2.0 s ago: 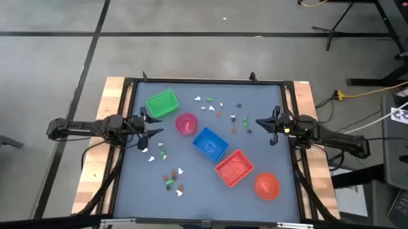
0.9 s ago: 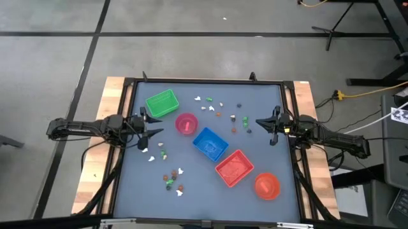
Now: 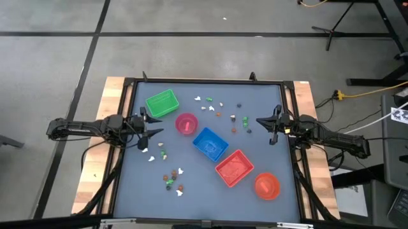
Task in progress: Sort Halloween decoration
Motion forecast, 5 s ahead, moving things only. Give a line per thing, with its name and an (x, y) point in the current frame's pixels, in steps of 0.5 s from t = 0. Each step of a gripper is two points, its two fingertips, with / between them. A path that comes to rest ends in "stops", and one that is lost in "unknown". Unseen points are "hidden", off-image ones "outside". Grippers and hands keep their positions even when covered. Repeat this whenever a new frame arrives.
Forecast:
robot's right gripper: (257, 120)/(257, 120) (257, 120)/(257, 116) (260, 116)/(262, 109) (253, 122)/(256, 115) (251, 131)/(253, 124) (249, 133)/(251, 126) (248, 135)/(251, 128) (249, 134)/(250, 130) (249, 133)/(250, 131) (244, 133)/(245, 130) (242, 143)/(242, 141)

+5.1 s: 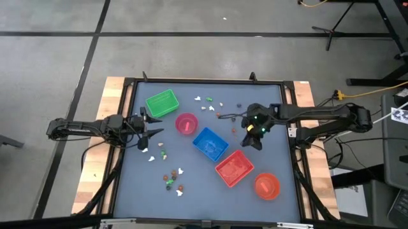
robot's left gripper: (163, 122)/(164, 130) (163, 122)/(164, 130) (163, 123)/(164, 129) (163, 123)/(164, 129) (163, 123)/(164, 129) (161, 126)/(161, 132) (154, 140)/(155, 145) (147, 146)/(148, 151) (143, 145)/(145, 151) stops
robot's right gripper: (243, 148)/(243, 146) (258, 178)/(258, 175) (269, 190)/(269, 187) (269, 191)/(268, 186) (270, 191)/(269, 184) (270, 192)/(269, 185) (270, 192)/(269, 185) (268, 190)/(267, 183) stops

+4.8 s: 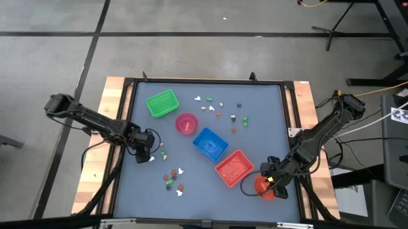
white ghost figurine: hidden hidden hidden hidden hidden hidden (159, 139) (160, 127) hidden hidden hidden
robot's left gripper: (144, 147)/(145, 153) (143, 147)/(145, 152) (144, 148)/(145, 151) (144, 149)/(145, 151) (144, 149)/(144, 150) (149, 149)/(150, 150) (157, 143)/(157, 144) (160, 126)/(161, 127) (161, 111)/(162, 112) (159, 107)/(160, 108) (158, 107)/(160, 109)

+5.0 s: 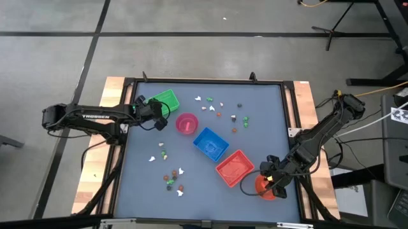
robot's left gripper: (158, 107)/(160, 109) (156, 105)/(161, 110) (160, 103)/(165, 107) (161, 103)/(166, 107) (165, 107)/(169, 112) stops
robot's right gripper: (265, 188)/(264, 181) (257, 179)/(257, 171) (243, 151)/(245, 144) (243, 116)/(245, 110) (238, 105)/(240, 100) (235, 109)/(237, 103) (238, 106)/(240, 101) (239, 109)/(242, 104) stops

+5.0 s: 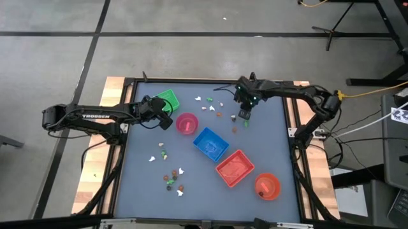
robot's left gripper: (165, 107)/(170, 111) (165, 107)/(170, 112) (165, 107)/(170, 112) (165, 107)/(170, 112) (165, 107)/(170, 112) (165, 107)/(170, 112) (166, 107)/(170, 111) (179, 108)/(182, 113) (188, 130)/(187, 136) (176, 162)/(173, 169) (169, 172)/(165, 180)
robot's right gripper: (242, 109)/(243, 106) (242, 127)/(243, 126) (254, 157)/(253, 155) (266, 175)/(265, 172) (270, 187)/(269, 183) (270, 190)/(269, 184) (269, 189)/(267, 181) (266, 185)/(264, 177) (260, 178)/(258, 170) (253, 171)/(253, 163) (245, 161)/(245, 154)

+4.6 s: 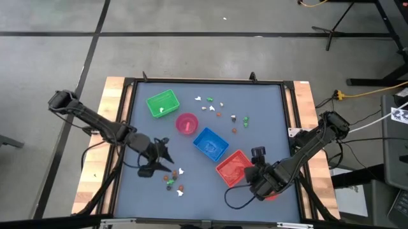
small orange pumpkin: (165, 178) (165, 178) (165, 178) (165, 178) (165, 178) (165, 178) (165, 178) (177, 170) (189, 161) (201, 153) (218, 159)
robot's left gripper: (174, 165)/(170, 172) (169, 175)/(165, 182) (168, 177)/(165, 184) (168, 175)/(165, 182) (169, 175)/(165, 182) (168, 176)/(166, 181) (168, 177)/(166, 180) (172, 173)/(171, 176) (190, 158)/(190, 162) (203, 151)/(203, 155) (219, 156)/(219, 160)
robot's right gripper: (252, 169)/(251, 161) (244, 159)/(244, 152) (241, 153)/(242, 146) (241, 153)/(242, 146) (241, 153)/(242, 146) (241, 153)/(242, 146) (241, 153)/(242, 146) (241, 153)/(242, 146) (241, 150)/(241, 142) (240, 138)/(240, 131) (246, 127)/(247, 119)

